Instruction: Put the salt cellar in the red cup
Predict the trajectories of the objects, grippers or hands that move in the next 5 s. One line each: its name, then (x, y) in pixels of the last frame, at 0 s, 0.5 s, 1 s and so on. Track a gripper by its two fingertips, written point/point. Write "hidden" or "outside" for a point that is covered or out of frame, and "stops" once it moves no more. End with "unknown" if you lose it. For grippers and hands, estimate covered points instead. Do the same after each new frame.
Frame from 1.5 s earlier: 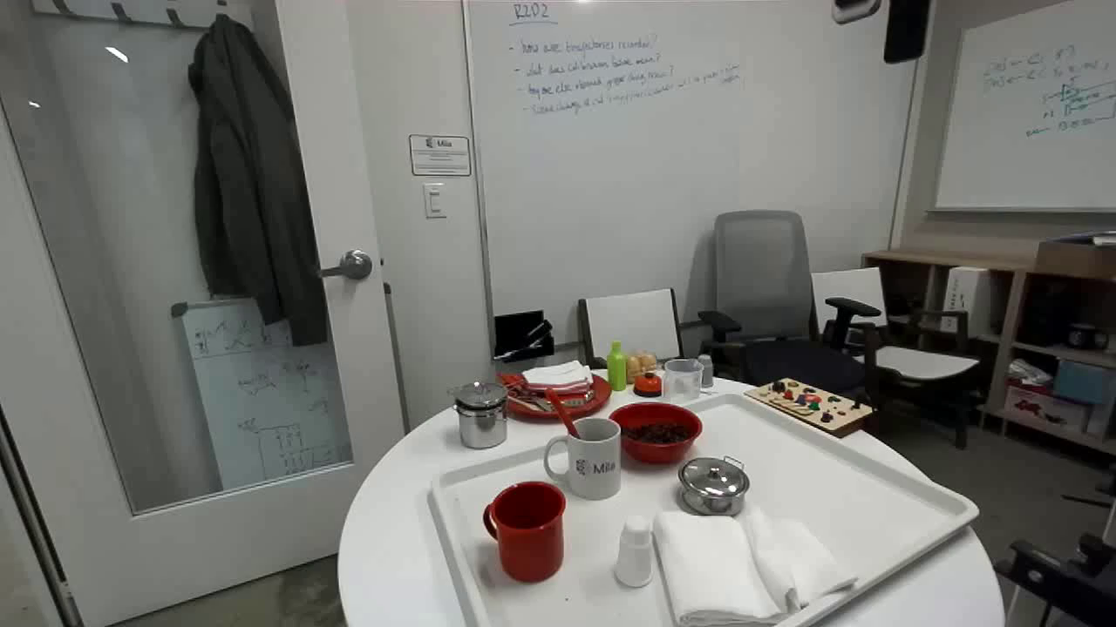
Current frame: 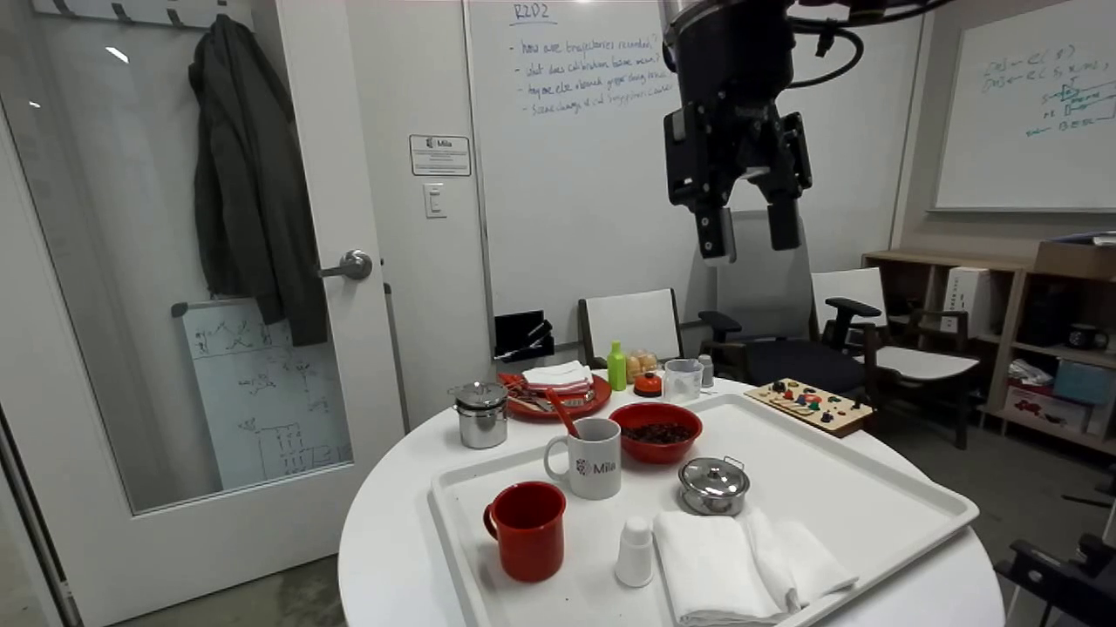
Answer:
white salt cellar: (635, 552) (635, 552) (635, 552) (635, 552) (635, 552) (635, 552) (635, 552) (635, 552) (637, 551) (638, 551) (629, 527)
gripper: (786, 252)/(723, 268) (739, 347)/(678, 377) (703, 435)/(645, 472) (693, 485)/(633, 523) (682, 487)/(621, 523) (685, 496)/(625, 531) (674, 498)/(615, 531) (673, 513)/(615, 546) (665, 530)/(622, 556) (656, 538)/(630, 554) (655, 523)/(628, 538)

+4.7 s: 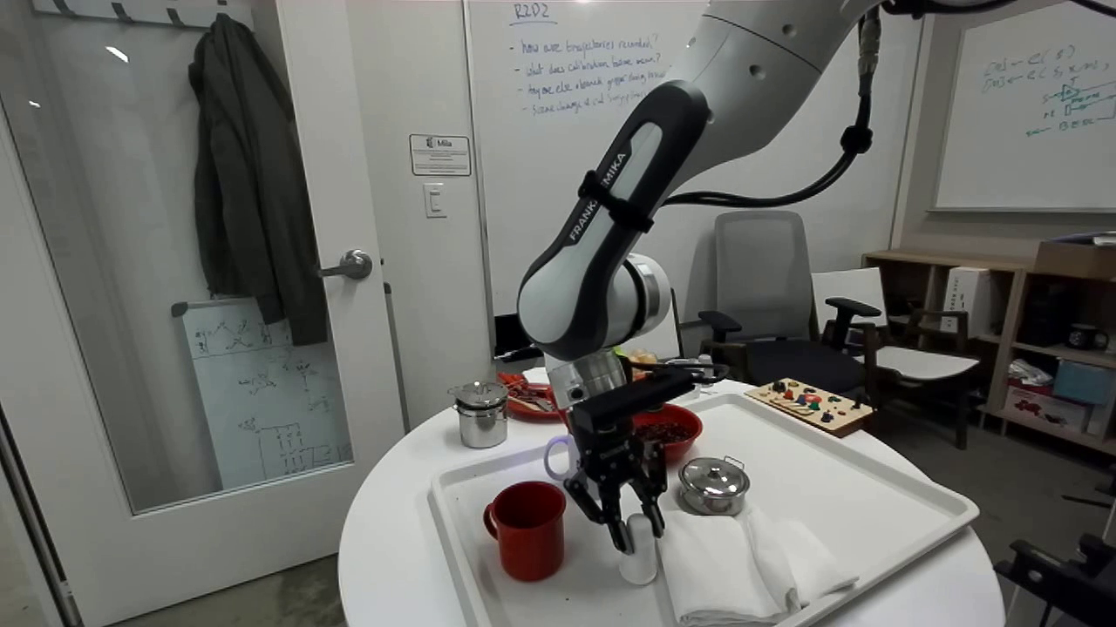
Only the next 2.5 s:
white salt cellar: (638, 550) (624, 515) (600, 491) (573, 473) (555, 483) (541, 508)
gripper: (657, 538)/(630, 553) (649, 510)/(622, 524) (621, 476)/(593, 490) (594, 460)/(565, 476) (563, 459)/(536, 477) (549, 486)/(524, 505)

